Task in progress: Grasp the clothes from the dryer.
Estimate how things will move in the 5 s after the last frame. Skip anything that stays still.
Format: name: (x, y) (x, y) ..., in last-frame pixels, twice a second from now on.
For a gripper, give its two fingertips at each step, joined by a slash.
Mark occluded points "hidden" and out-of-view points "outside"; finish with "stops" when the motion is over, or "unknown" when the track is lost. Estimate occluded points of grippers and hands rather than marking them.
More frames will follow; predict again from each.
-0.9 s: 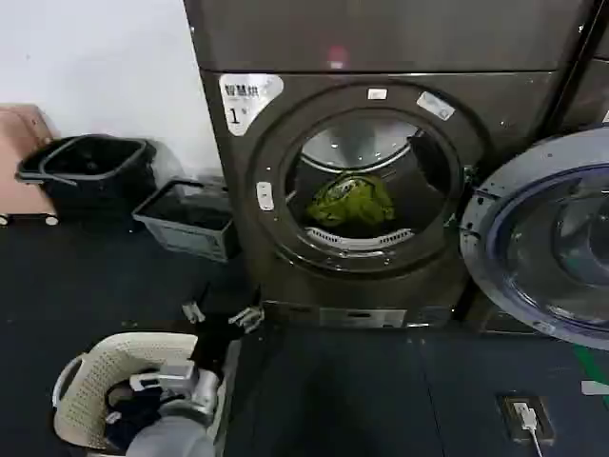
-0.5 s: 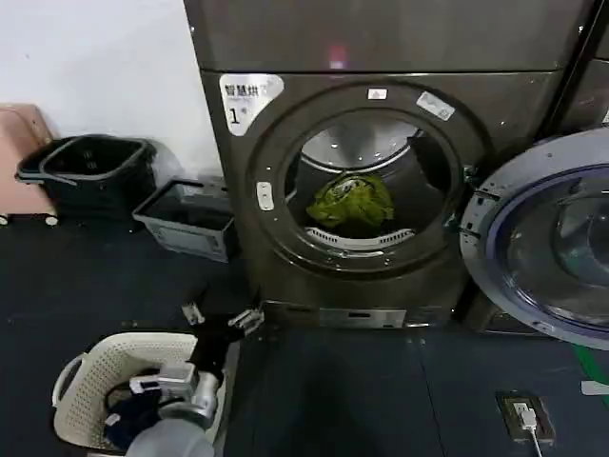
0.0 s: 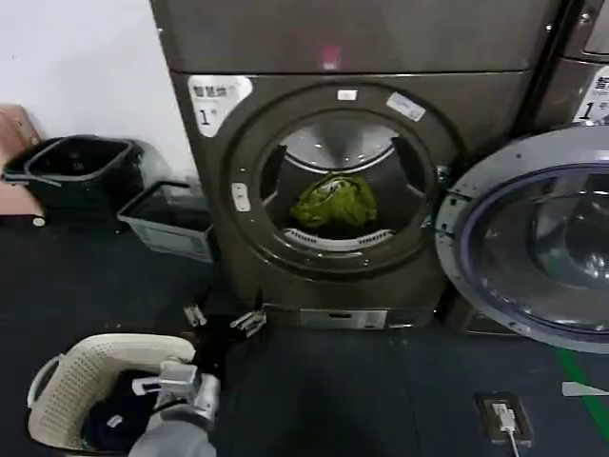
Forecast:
yellow-green garment: (336, 203) (322, 203) (308, 204) (294, 205) (283, 205) (279, 206) (278, 214) (277, 224) (276, 236) (276, 250) (276, 265)
robot's left gripper: (220, 294)/(260, 298) (222, 292)/(261, 296) (224, 292)/(262, 296) (222, 294)/(261, 297) (222, 291)/(261, 295) (223, 289)/(262, 293) (222, 290)/(261, 294) (222, 290)/(261, 294) (221, 289)/(260, 293) (220, 290)/(259, 294) (228, 268)/(265, 272)

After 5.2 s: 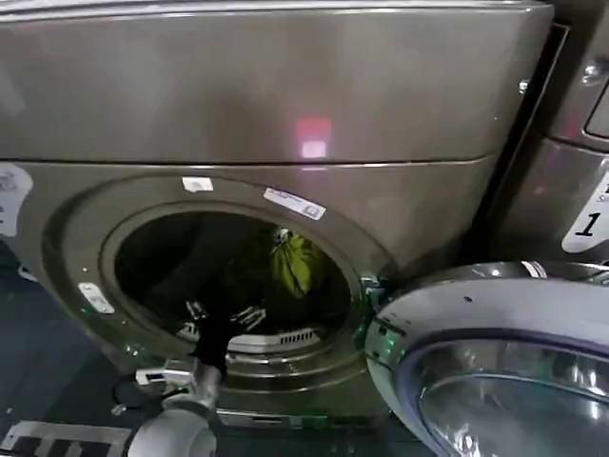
yellow-green garment: (276, 270) (276, 270) (276, 270) (276, 270) (276, 270) (276, 270) (276, 270) (279, 270) (281, 268) (271, 261) (263, 255)
robot's left gripper: (236, 250)/(270, 253) (253, 211)/(282, 215) (298, 221)/(316, 238) (278, 243)/(282, 266) (260, 247)/(260, 272) (269, 257)/(270, 281) (280, 277)/(280, 278) (286, 279)/(286, 279) (308, 243)/(308, 243) (284, 182)/(284, 182) (257, 173)/(257, 173)

